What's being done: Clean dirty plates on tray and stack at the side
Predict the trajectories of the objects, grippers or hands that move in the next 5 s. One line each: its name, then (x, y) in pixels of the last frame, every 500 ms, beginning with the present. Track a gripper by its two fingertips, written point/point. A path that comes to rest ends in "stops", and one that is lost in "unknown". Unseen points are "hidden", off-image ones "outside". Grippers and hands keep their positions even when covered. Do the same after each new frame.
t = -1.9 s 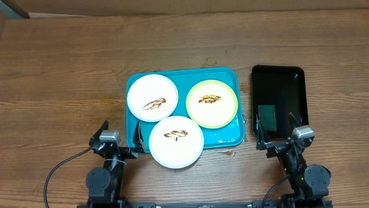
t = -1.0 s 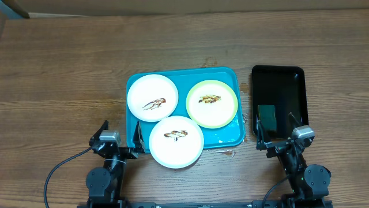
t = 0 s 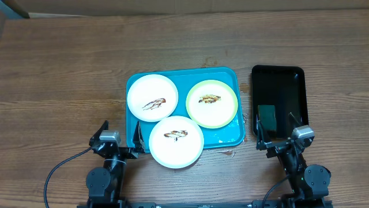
robot's left gripper: (109, 122)/(138, 122) (109, 122)/(138, 122) (106, 122)/(136, 122) (107, 132)/(136, 129) (108, 128)/(139, 128) (115, 123)/(145, 121) (133, 136)/(157, 136) (141, 143)/(154, 144) (149, 143)/(150, 143) (151, 139)/(151, 139) (152, 130)/(152, 130)
robot's right gripper: (259, 122)/(289, 115) (259, 122)/(289, 115) (259, 122)/(289, 115) (263, 125)/(291, 123) (267, 113)/(297, 116) (264, 108)/(294, 112) (263, 111)/(292, 115) (265, 111)/(294, 115) (265, 111)/(294, 115) (264, 109)/(294, 113) (266, 107)/(292, 111)

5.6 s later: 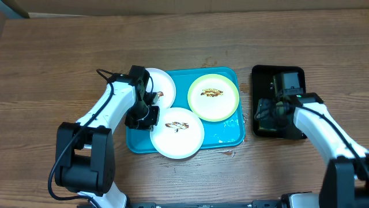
green and yellow sponge: (267, 117) (267, 117) (269, 103) (265, 101) (259, 108) (262, 111) stops
robot's right gripper: (261, 117)/(281, 119) (269, 122)/(271, 122) (274, 105)/(275, 106) (268, 104)/(269, 105) (253, 112)/(254, 112) (265, 113)/(268, 113) (261, 118)/(277, 120) (263, 108)/(278, 110) (263, 113)/(277, 115) (266, 114)/(273, 115) (269, 116)/(269, 116)

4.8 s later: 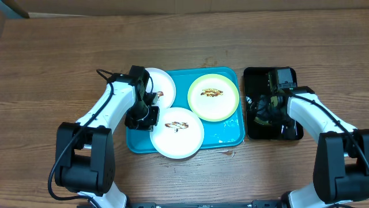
green and yellow sponge: (264, 113) (266, 109) (227, 115) (193, 121) (179, 125) (176, 126) (174, 126) (173, 127) (174, 127) (175, 129) (180, 126)
robot's left gripper: (151, 131)/(151, 131) (150, 131)/(153, 130) (150, 130)/(153, 130) (149, 130)/(154, 130) (153, 130)/(156, 130) (148, 133)/(157, 134) (143, 130)/(155, 130) (151, 133)/(154, 133) (156, 135)/(156, 135) stops
robot's right gripper: (268, 115)/(269, 115) (270, 109)/(270, 109) (238, 109)/(238, 109) (194, 121)/(195, 121) (180, 127)/(180, 127) (181, 127)/(181, 127) (181, 125)/(181, 125) (179, 127)/(179, 127) (179, 127)/(179, 127) (179, 131)/(179, 131) (191, 126)/(191, 126)

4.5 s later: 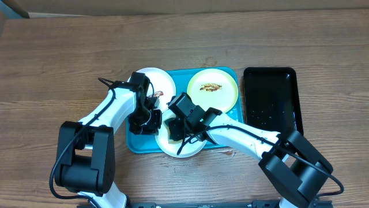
white plate: (182, 132) (184, 132) (189, 135) (193, 136) (194, 140) (191, 136) (183, 129) stops
yellow-green plate: (213, 92) (213, 91) (213, 91) (214, 90) (211, 92) (210, 91) (212, 91) (212, 91) (212, 91) (213, 91) (216, 84)
green and yellow sponge: (175, 129) (180, 126) (183, 127) (195, 125) (205, 129) (198, 124) (230, 107) (210, 117) (195, 124) (198, 126) (205, 115)
robot's left gripper: (157, 134)/(157, 134) (158, 134)/(158, 134) (167, 134)/(167, 134) (169, 134)/(169, 134) (170, 134)/(170, 134) (166, 134)/(166, 134) (158, 124)/(158, 124) stops
robot's right gripper: (179, 131)/(179, 131) (191, 126)/(191, 126) (185, 131)/(185, 131) (199, 125)/(199, 125) (208, 130)/(208, 130) (201, 127)/(201, 127) (234, 108)/(234, 108) (211, 116)/(211, 116) (194, 129)/(194, 129) (202, 127)/(202, 127) (210, 126)/(210, 126)

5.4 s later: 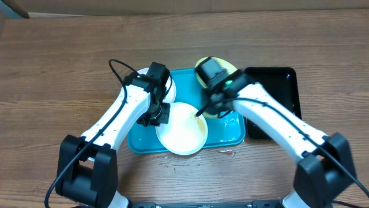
white plate: (182, 128) (182, 115) (182, 101) (185, 88) (196, 78) (192, 79) (172, 78) (152, 77) (113, 85) (82, 99) (81, 106)
yellow-green plate: (218, 78) (216, 70) (215, 62) (213, 56) stops
green and yellow sponge: (211, 106) (234, 103) (257, 99) (275, 96) stops
robot's left gripper: (156, 124)/(156, 124) (154, 120)/(154, 120) (148, 96)/(148, 96) (163, 78)/(164, 78) (177, 72)/(177, 72) (182, 72)/(182, 72) (180, 73)/(180, 73) (120, 72)/(120, 72) (60, 92)/(60, 92) (57, 110)/(57, 110) (69, 104)/(80, 94)
robot's right gripper: (219, 106)/(219, 106) (237, 103)/(237, 103) (269, 99)/(269, 99) (279, 97)/(279, 97) stops

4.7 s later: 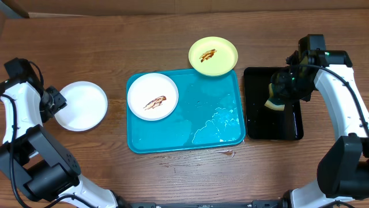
pinkish white plate: (153, 96) (153, 96) (153, 96) (153, 97) (160, 100) (178, 102) (193, 105) stops
green and yellow sponge: (275, 98) (275, 99) (276, 100) (276, 100) (276, 101) (246, 97) (213, 97) (199, 109) (194, 113) (202, 104) (202, 98)
robot's left gripper: (52, 116)/(62, 108) (95, 90)/(107, 84) (125, 72)/(141, 73) (130, 83)/(146, 84) (137, 97)/(142, 97) (157, 102)/(157, 102) (169, 109)/(169, 109) stops
robot's right gripper: (279, 99)/(279, 99) (279, 100)/(279, 100) (279, 101)/(279, 101) (279, 102)/(279, 102) (280, 102)/(280, 102) (263, 99)/(263, 99) (213, 100)/(213, 100) (196, 115)/(196, 115) (199, 114)/(199, 114) (208, 104)/(208, 104) (205, 100)/(205, 100)

